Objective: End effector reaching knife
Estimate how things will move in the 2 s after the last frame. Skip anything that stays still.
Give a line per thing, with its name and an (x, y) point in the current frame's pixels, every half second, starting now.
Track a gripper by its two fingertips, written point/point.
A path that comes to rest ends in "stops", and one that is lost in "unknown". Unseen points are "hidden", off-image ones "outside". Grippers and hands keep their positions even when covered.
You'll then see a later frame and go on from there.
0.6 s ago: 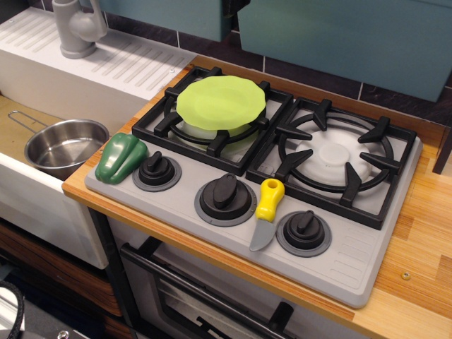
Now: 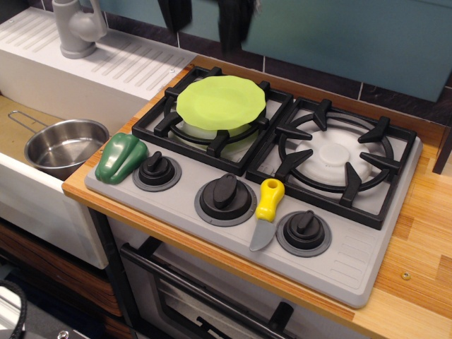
black robot gripper: (176, 32)/(230, 54) (205, 85)/(267, 113) (222, 141)/(278, 168) (220, 161)/(273, 190) (219, 174)/(270, 203)

